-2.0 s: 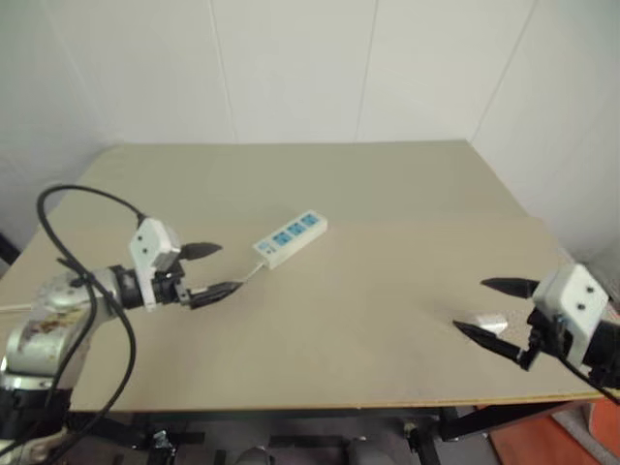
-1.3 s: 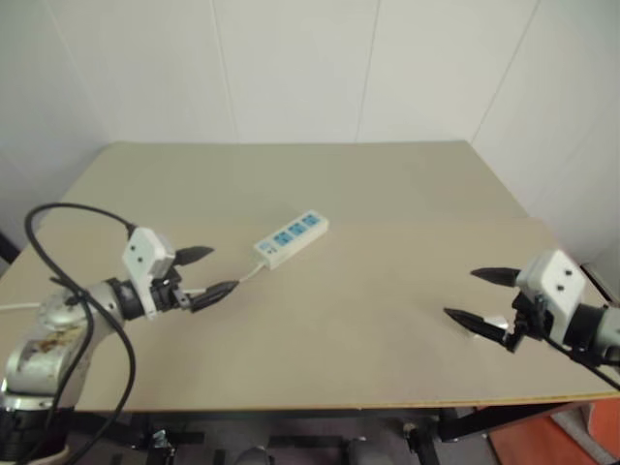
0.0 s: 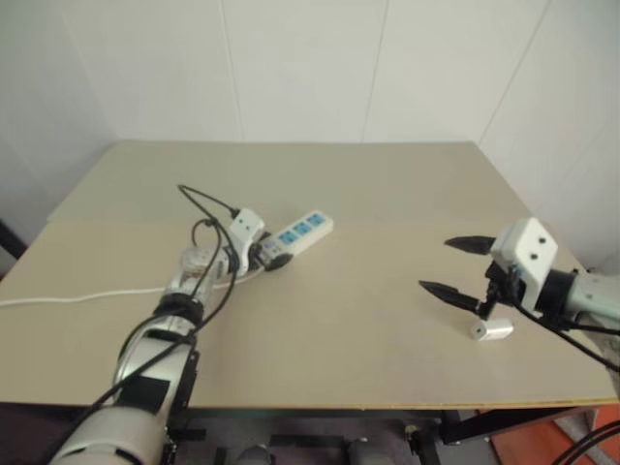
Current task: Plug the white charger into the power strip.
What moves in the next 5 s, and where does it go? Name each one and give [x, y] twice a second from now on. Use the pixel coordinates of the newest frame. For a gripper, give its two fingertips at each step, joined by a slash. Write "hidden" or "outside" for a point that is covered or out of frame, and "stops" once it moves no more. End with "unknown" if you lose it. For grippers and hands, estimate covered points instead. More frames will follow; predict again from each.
white power strip: [295, 238] [299, 238] [312, 244] [330, 288] [328, 290] [328, 290] [328, 290] [331, 291] [336, 295] [341, 318] [347, 323]
left gripper: [272, 234]/[294, 256] [276, 241]/[294, 264] [282, 247]/[302, 269] [295, 286]/[313, 313] [297, 268]/[320, 297] [293, 268]/[307, 300] [300, 275]/[311, 309] [305, 280]/[318, 313] [306, 285]/[318, 314] [310, 299]/[316, 335] [316, 304]/[321, 340]
right gripper: [444, 242]/[418, 281] [449, 249]/[423, 288] [456, 253]/[429, 292] [457, 254]/[429, 294] [456, 256]/[427, 294] [455, 257]/[426, 295] [455, 262]/[426, 299] [455, 261]/[426, 299] [455, 255]/[426, 294] [477, 268]/[460, 312] [482, 285]/[483, 330]

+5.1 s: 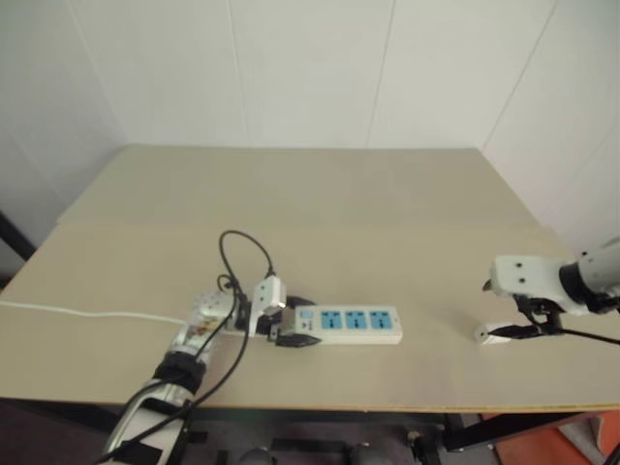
white charger: [495, 333] [495, 333] [493, 333] [492, 334] [492, 336] [439, 311] [363, 289] [328, 294] [323, 295] [321, 294] [323, 299]
right gripper: [482, 289]/[487, 333] [482, 308]/[492, 353] [474, 315]/[483, 360] [472, 321]/[480, 354] [474, 327]/[477, 349] [423, 301]/[423, 319] [351, 277]/[348, 292] [318, 282]/[313, 295] [312, 280]/[308, 293] [310, 280]/[306, 293] [312, 286]/[307, 299]

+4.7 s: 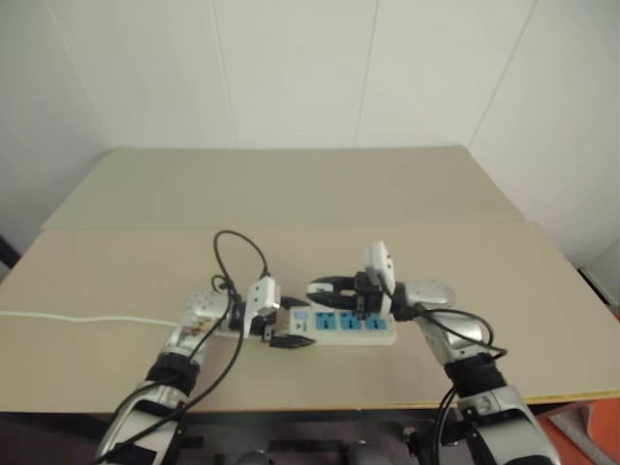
white charger: [322, 295] [324, 302] [326, 306] [324, 308] [322, 310] [320, 311] [321, 310] [321, 310] [325, 309] stops
left gripper: [310, 305]/[317, 341] [310, 305]/[317, 342] [309, 306]/[316, 342] [307, 307]/[314, 343] [305, 308]/[313, 344] [303, 309]/[309, 346] [303, 309]/[308, 347] [303, 309]/[306, 349] [297, 295]/[296, 340] [277, 291]/[281, 336] [251, 293]/[263, 335]
right gripper: [310, 282]/[306, 294] [313, 288]/[308, 303] [315, 292]/[312, 307] [313, 294]/[310, 310] [312, 296]/[309, 313] [310, 297]/[308, 317] [311, 297]/[310, 323] [313, 297]/[311, 330] [345, 281]/[341, 318] [411, 280]/[403, 317] [449, 284]/[435, 320]

